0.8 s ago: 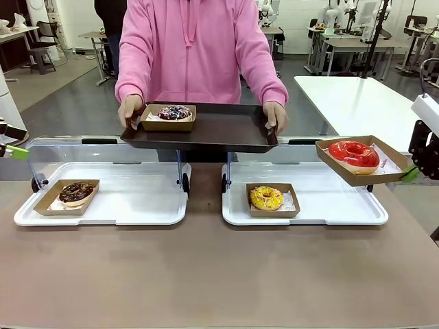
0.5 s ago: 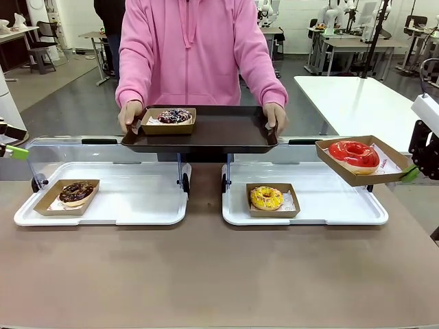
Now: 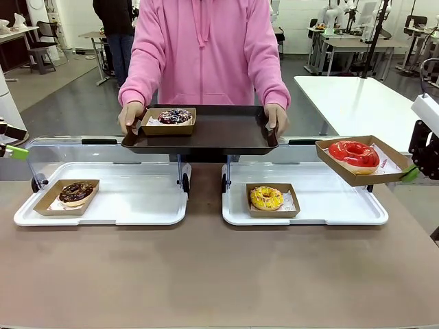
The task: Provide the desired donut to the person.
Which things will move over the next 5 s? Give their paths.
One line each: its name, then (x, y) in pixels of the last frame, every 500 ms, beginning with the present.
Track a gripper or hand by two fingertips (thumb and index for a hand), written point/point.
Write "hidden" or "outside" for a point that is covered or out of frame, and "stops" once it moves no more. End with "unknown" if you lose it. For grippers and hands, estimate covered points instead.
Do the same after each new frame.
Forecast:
red glazed donut in paper box: (362, 160) (345, 154) (257, 110) (233, 117) (231, 124) (230, 125) (230, 125) (230, 125) (230, 125) (229, 120) (243, 109)
chocolate donut with colourful sprinkles in paper box: (169, 121) (169, 121) (169, 121) (169, 121) (169, 121) (169, 121) (169, 121) (169, 121) (169, 121) (168, 115) (192, 110)
black serving tray: (201, 130) (201, 130) (201, 130) (201, 130) (201, 130) (201, 130) (201, 130) (201, 130) (201, 130) (199, 124) (220, 115)
hand on the left: (128, 124)/(126, 134) (128, 125)/(126, 134) (128, 125)/(126, 134) (128, 125)/(126, 134) (128, 125)/(126, 134) (128, 125)/(126, 134) (128, 125)/(126, 134) (128, 125)/(126, 134) (128, 125)/(126, 134) (129, 117)/(126, 127) (165, 114)/(164, 127)
hand on the right: (272, 127)/(279, 136) (272, 127)/(279, 136) (272, 127)/(279, 136) (272, 127)/(279, 136) (272, 127)/(278, 136) (272, 127)/(278, 136) (272, 127)/(278, 136) (272, 127)/(278, 136) (272, 127)/(278, 136) (268, 121)/(272, 130) (272, 107)/(278, 114)
robot's right gripper: (402, 179)/(402, 179) (374, 168)/(375, 169) (285, 126)/(285, 127) (253, 131)/(253, 131) (251, 130)/(251, 140) (249, 127)/(249, 139) (248, 118)/(249, 140) stops

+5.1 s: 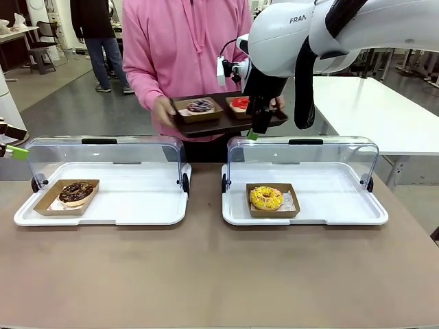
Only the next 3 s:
red glazed donut in paper box: (246, 107) (283, 102) (321, 101) (345, 105) hidden (361, 114) (361, 114)
chocolate donut with colourful sprinkles in paper box: (198, 110) (263, 112) (323, 116) (353, 120) hidden (375, 130) (375, 130)
black serving tray: (226, 114) (276, 112) (327, 113) (362, 119) (371, 124) stops
hand on the left: (174, 113)/(173, 127) (260, 121)/(256, 129) (337, 125)/(333, 131) (383, 129)/(382, 136) (377, 134)/(375, 142) (327, 138)/(324, 147) (276, 152)/(270, 160)
hand on the right: (274, 104)/(280, 110) (295, 94)/(295, 100) (320, 89)/(317, 94) (339, 90)/(336, 96) outside (316, 108)/(314, 114) (288, 128)/(292, 134)
robot's right gripper: (249, 115)/(251, 138) (282, 89)/(281, 112) (373, 100)/(369, 124) (412, 119)/(400, 140) (412, 121)/(399, 141) (407, 118)/(394, 138) (407, 114)/(394, 134)

